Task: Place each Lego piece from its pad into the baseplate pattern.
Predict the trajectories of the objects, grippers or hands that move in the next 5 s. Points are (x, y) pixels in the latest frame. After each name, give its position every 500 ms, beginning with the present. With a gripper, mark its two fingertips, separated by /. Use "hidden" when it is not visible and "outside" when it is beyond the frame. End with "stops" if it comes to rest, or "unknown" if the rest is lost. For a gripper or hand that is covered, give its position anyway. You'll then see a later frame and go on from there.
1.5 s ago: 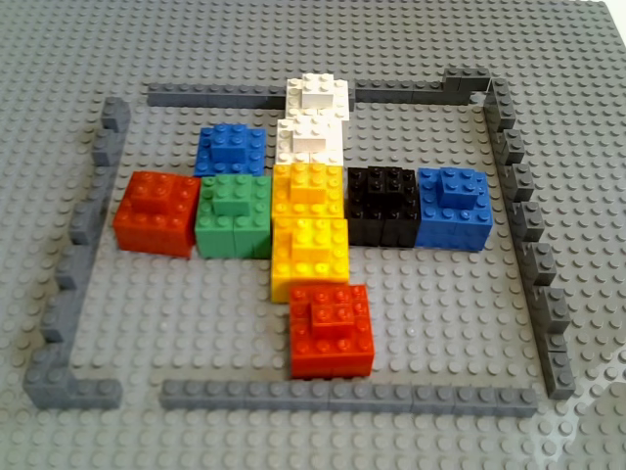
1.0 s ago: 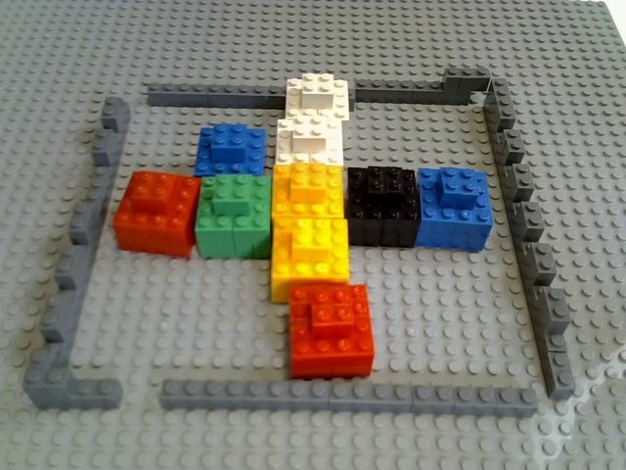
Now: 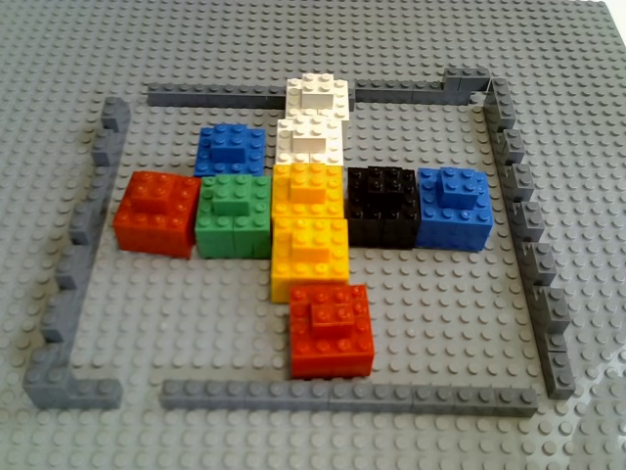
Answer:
green Lego block: hidden hidden hidden hidden hidden hidden hidden hidden hidden (31, 201) (78, 121)
white Lego block: hidden hidden hidden hidden hidden hidden hidden hidden hidden (602, 319) (519, 296)

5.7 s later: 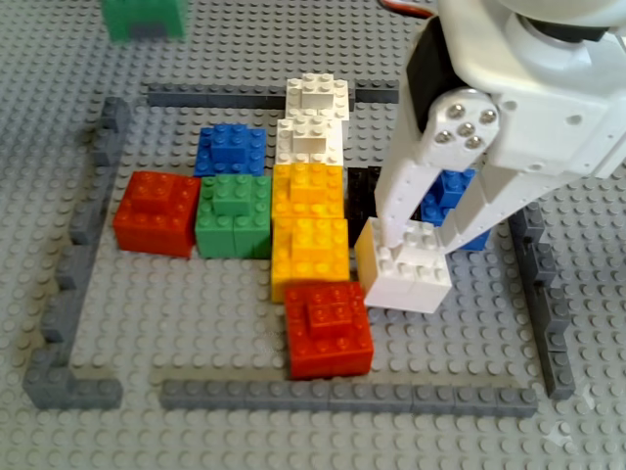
green Lego block: (144, 8) (196, 54) (215, 73) (195, 87) (163, 109) (139, 130) (146, 147) (147, 148) (155, 151) (155, 152) (158, 158)
white Lego block: (403, 265) (401, 254) (393, 254) (389, 255) (390, 258) stops
left gripper: outside (169, 27)/(217, 33) (192, 49)/(239, 55) (172, 62)/(220, 69) (138, 83)/(189, 91) (114, 106)/(166, 114) (123, 126)/(175, 136) (125, 128)/(176, 137) (133, 129)/(183, 139) (134, 131)/(186, 142) (137, 139)/(200, 155)
right gripper: (390, 244)/(441, 251) (389, 233)/(440, 240) (380, 232)/(431, 240) (374, 223)/(432, 233) (371, 199)/(446, 212) (369, 179)/(458, 196) outside outside outside outside outside

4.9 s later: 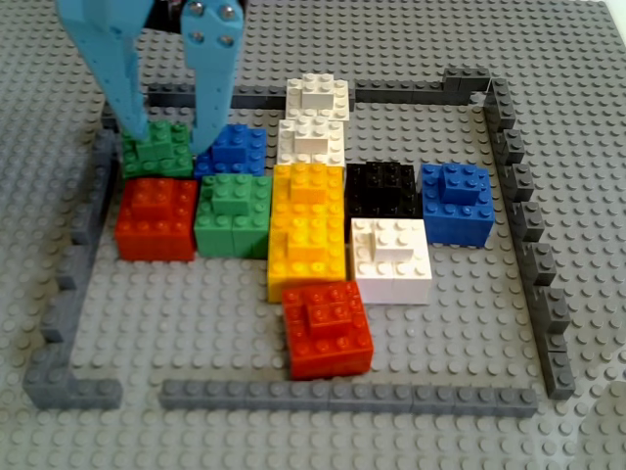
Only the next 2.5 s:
left gripper: (140, 137)/(198, 152) (128, 147)/(209, 169) outside outside outside outside

